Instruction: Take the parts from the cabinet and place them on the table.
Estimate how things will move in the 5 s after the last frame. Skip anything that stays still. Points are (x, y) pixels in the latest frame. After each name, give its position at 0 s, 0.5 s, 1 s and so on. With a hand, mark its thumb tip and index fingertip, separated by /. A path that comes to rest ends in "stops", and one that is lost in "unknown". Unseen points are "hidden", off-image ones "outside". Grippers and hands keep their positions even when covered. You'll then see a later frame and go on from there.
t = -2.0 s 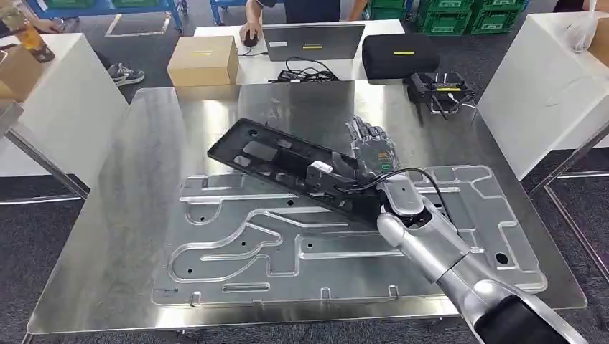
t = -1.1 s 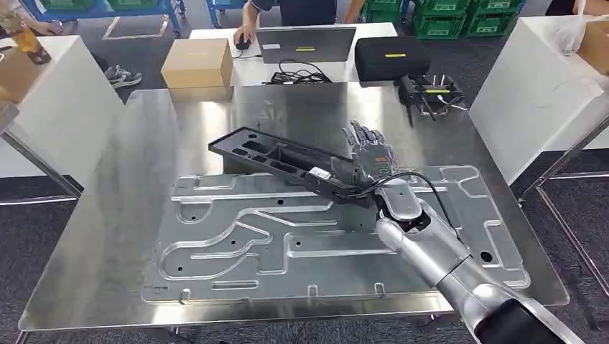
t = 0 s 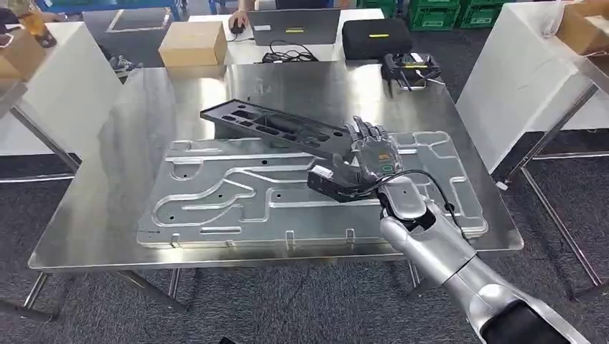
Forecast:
long black plastic panel: (279, 129) (279, 110) (285, 93) (277, 75) (281, 64) (285, 53) (290, 47) (282, 42) (307, 42) (341, 43) (376, 44)
right robot hand: (336, 156)/(346, 124) (337, 155)/(349, 122) (339, 154)/(350, 119) (325, 212)/(337, 182) outside outside outside outside outside outside outside
seated person's hand: (247, 26)/(240, 28) (246, 18)/(240, 20) (252, 9)/(245, 10) outside outside outside outside outside outside outside outside

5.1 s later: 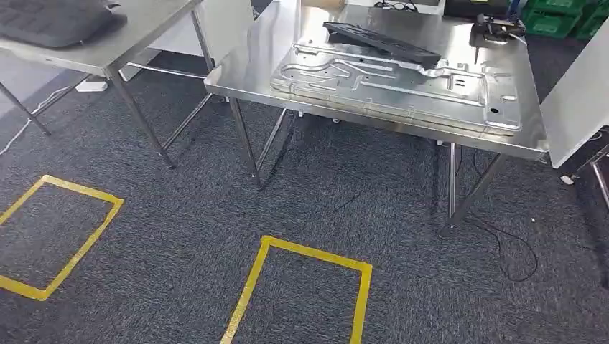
long black plastic panel: (383, 44) (437, 57) (493, 71) (552, 86) (587, 95) hidden hidden hidden hidden hidden hidden
human hand on the left: outside outside outside outside outside (50, 60)/(44, 64) (111, 40)/(105, 45) (168, 25)/(164, 30) (221, 15)/(217, 20) (273, 10)/(269, 15) (330, 11)/(326, 15)
human hand on the right: outside outside outside outside (93, 34)/(99, 36) (144, 22)/(150, 25) (202, 12)/(206, 15) (256, 7)/(260, 11) (308, 5)/(312, 9) (362, 6)/(366, 10) (424, 12)/(428, 16)

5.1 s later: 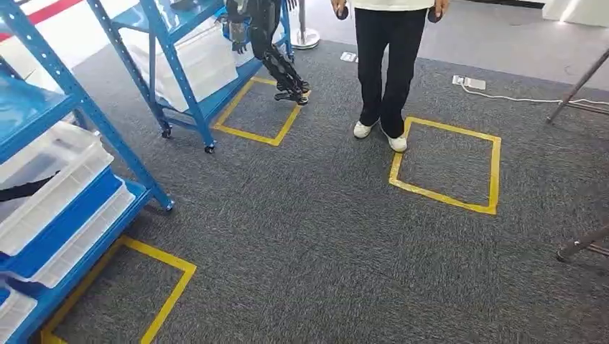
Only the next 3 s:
human hand on the left: (342, 11)/(338, 16) (393, 14)/(388, 19) (452, 25)/(447, 29) (523, 47)/(517, 50) (581, 67)/(576, 69) outside outside
human hand on the right: (438, 14)/(442, 18) (496, 26)/(500, 29) (570, 48)/(576, 51) outside outside outside outside

